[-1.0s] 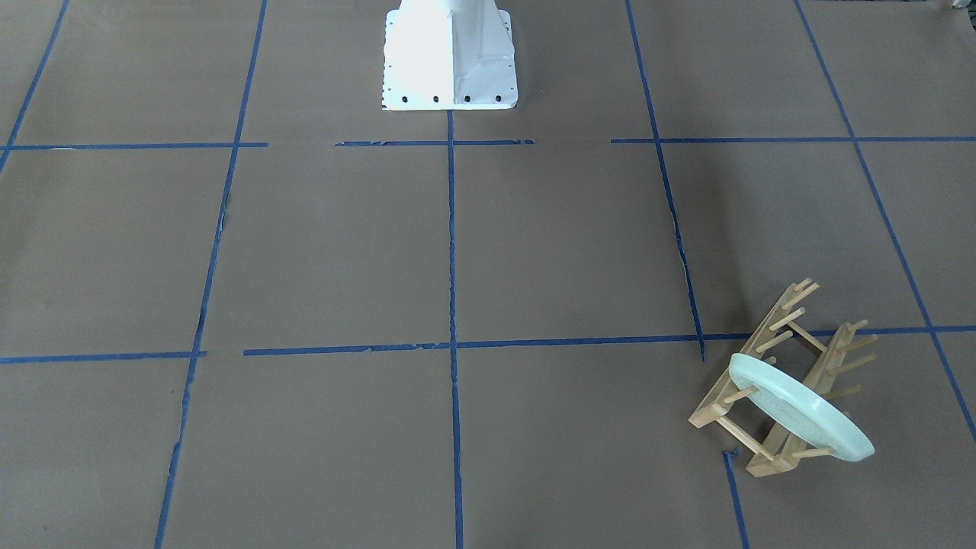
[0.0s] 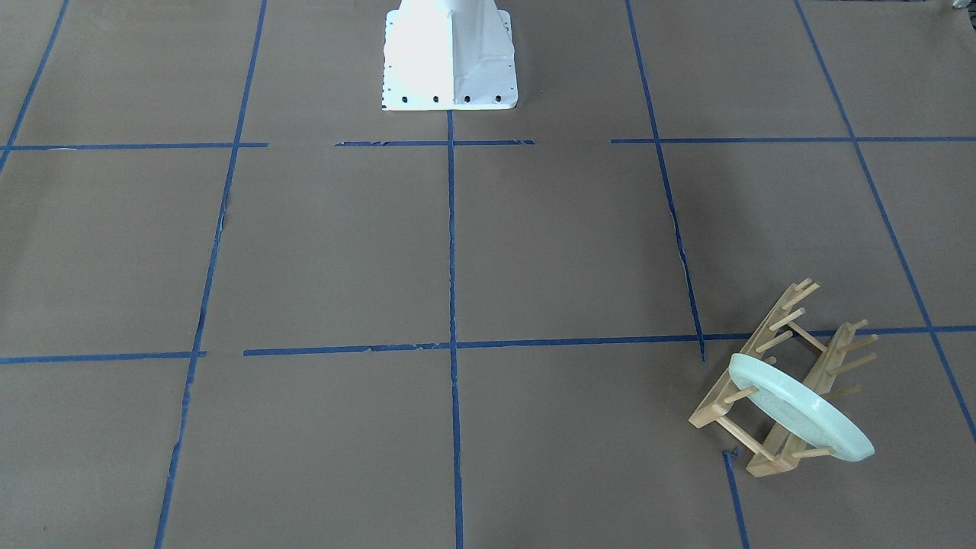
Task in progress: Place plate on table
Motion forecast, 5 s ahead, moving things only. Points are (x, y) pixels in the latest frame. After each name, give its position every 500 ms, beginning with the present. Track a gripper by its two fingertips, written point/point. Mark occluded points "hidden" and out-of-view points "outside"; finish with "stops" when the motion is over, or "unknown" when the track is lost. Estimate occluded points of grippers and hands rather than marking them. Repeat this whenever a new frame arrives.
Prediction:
pale green plate: (801, 407) (801, 407) (801, 407) (801, 407) (801, 407) (801, 407) (801, 407) (801, 407) (799, 400) (786, 390) (759, 372)
wooden dish rack: (782, 381) (782, 381) (782, 381) (782, 381) (782, 381) (782, 381) (782, 381) (782, 381) (778, 385) (769, 396) (761, 404)
robot's left gripper: outside outside outside/(964, 331) (910, 364)/(909, 381) (871, 356)/(874, 376) (850, 372)/(858, 399) (835, 388)/(843, 419) (824, 399)/(829, 427) (819, 415)/(820, 419) (839, 407)/(841, 411) (760, 361)/(760, 365)

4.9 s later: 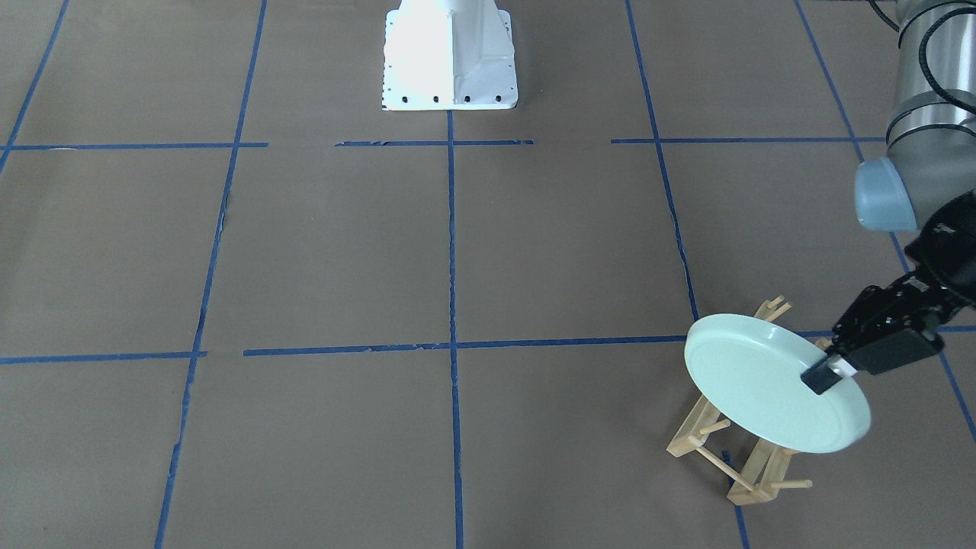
pale green plate: (776, 383) (701, 334) (625, 285) (594, 246) (595, 218) (587, 211) (580, 204) stops
robot's left gripper: (805, 381)/(806, 384) (641, 302)/(638, 306) (569, 285)/(565, 289) (597, 269)/(593, 273) (563, 226)/(558, 230) (555, 217)/(537, 233) (607, 224)/(555, 249) (836, 263)/(769, 269) outside outside outside

